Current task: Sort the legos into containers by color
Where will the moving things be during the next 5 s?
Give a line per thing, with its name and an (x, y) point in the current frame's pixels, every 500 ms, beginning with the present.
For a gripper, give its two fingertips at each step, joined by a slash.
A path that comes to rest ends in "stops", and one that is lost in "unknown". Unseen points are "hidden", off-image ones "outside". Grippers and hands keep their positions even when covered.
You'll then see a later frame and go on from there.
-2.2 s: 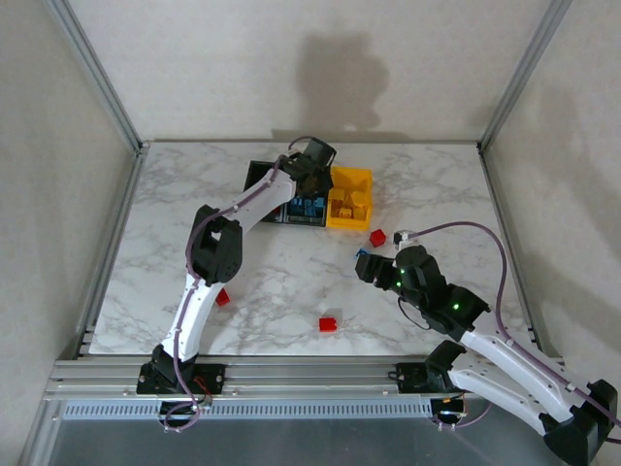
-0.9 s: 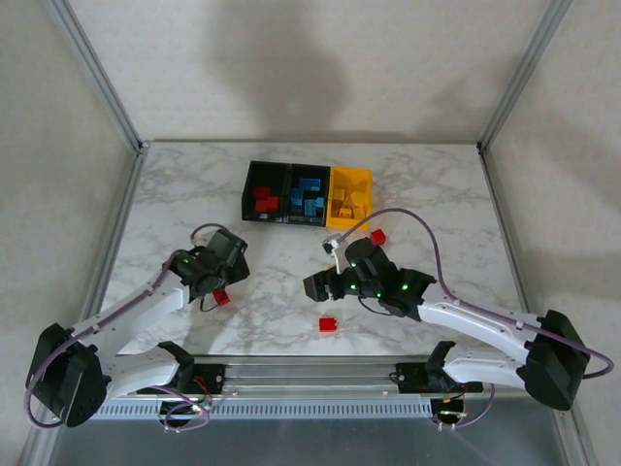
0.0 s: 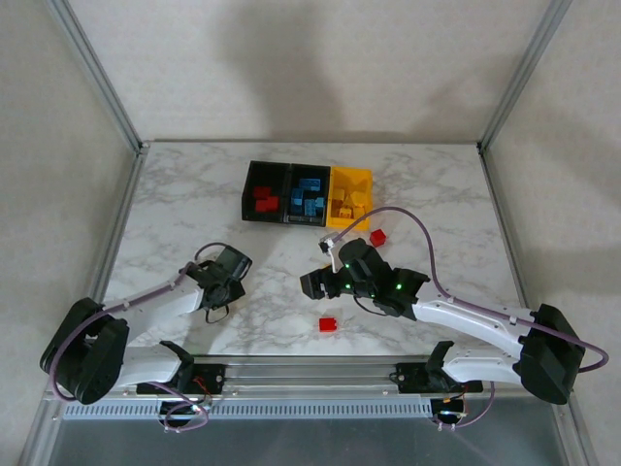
red lego brick: (328, 324) (328, 324) (328, 324) (328, 324) (328, 324) (328, 324) (328, 324) (328, 324) (326, 325) (320, 316) (303, 281)
robot's left gripper: (221, 293)/(230, 289) (242, 247)/(250, 244) (262, 195)/(271, 192) (262, 188)/(274, 184) (262, 185)/(281, 180) (283, 211)/(305, 208) (288, 271)/(311, 270) (304, 310)/(331, 311) (314, 319)/(337, 322) (316, 315)/(330, 316) (301, 282)/(315, 282)
robot's right gripper: (302, 280)/(321, 271) (303, 276)/(323, 267) (314, 261)/(336, 255) (328, 256)/(351, 251) (331, 253)/(355, 250) (357, 249)/(382, 253) (381, 257)/(405, 268) (385, 264)/(409, 277) (390, 268)/(414, 282) (386, 271)/(409, 284) (381, 270)/(403, 282)

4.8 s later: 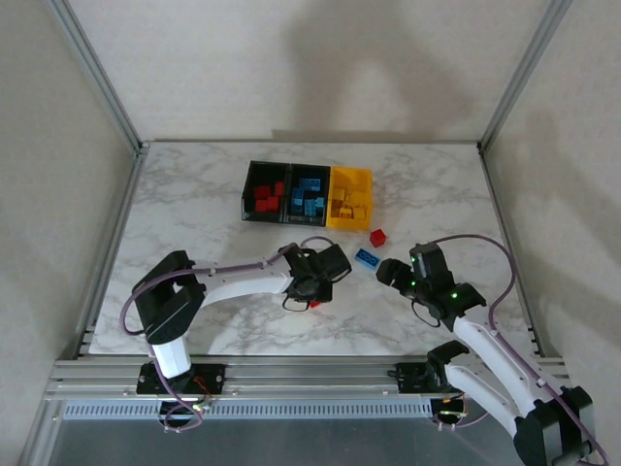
red lego brick: (313, 301) (288, 252) (272, 210) (270, 187) (273, 188) hidden (273, 187) stops
robot's left gripper: (309, 293)/(322, 293) (286, 257)/(299, 255) (257, 190)/(269, 185) (259, 182)/(275, 177) (252, 186)/(273, 178) (263, 222)/(285, 216) (271, 246)/(293, 241) (271, 246)/(293, 241) (264, 246)/(287, 240) (250, 242)/(272, 233) (244, 246)/(267, 236)
robot's right gripper: (383, 271)/(406, 283) (374, 269)/(396, 279) (361, 265)/(383, 274) (361, 262)/(383, 271) (366, 249)/(390, 259) (371, 238)/(395, 247) (361, 247)/(388, 259) (354, 253)/(379, 265) (352, 250)/(372, 258) (310, 197)/(330, 203) (298, 183)/(317, 189)

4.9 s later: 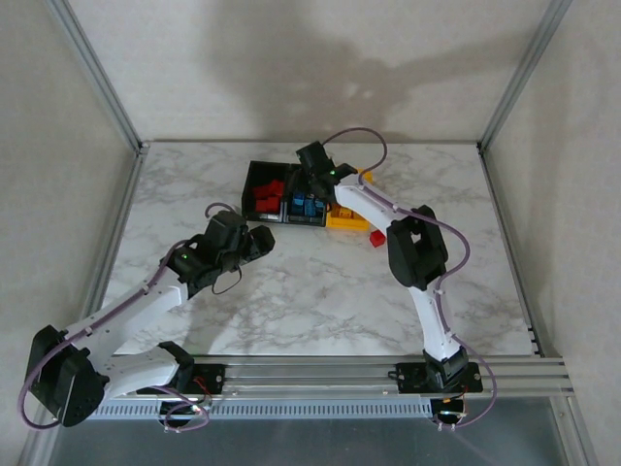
robot's left gripper: (245, 246)/(267, 236) (244, 246)/(266, 236) (244, 246)/(266, 236) (267, 238)/(289, 230) (309, 245)/(332, 240) (298, 248)/(321, 244) (294, 247)/(317, 242) (294, 248)/(317, 244) (267, 241)/(289, 233) (237, 239)/(257, 228) (233, 245)/(253, 234)
robot's right gripper: (299, 185)/(317, 191) (295, 179)/(317, 187) (297, 176)/(321, 182) (339, 193)/(366, 199) (378, 228)/(404, 235) (367, 228)/(393, 230) (365, 235)/(383, 235) (370, 236)/(378, 236) (341, 223)/(350, 222) (279, 195)/(287, 194) (256, 184)/(265, 184)

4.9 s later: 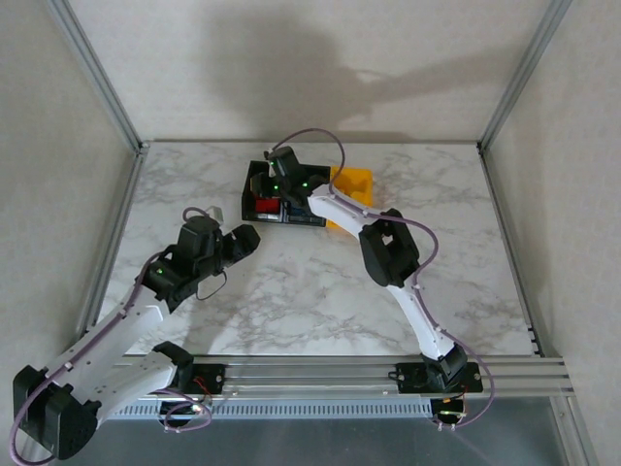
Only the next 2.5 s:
robot's left gripper: (235, 245)/(254, 233) (233, 247)/(252, 236) (227, 239)/(256, 223) (185, 220)/(219, 203) (160, 247)/(192, 232) (165, 233)/(198, 220)
robot's right gripper: (256, 184)/(264, 184) (258, 178)/(275, 179) (309, 192)/(342, 189) (422, 218)/(459, 229) (418, 231)/(452, 237) (420, 223)/(454, 229)

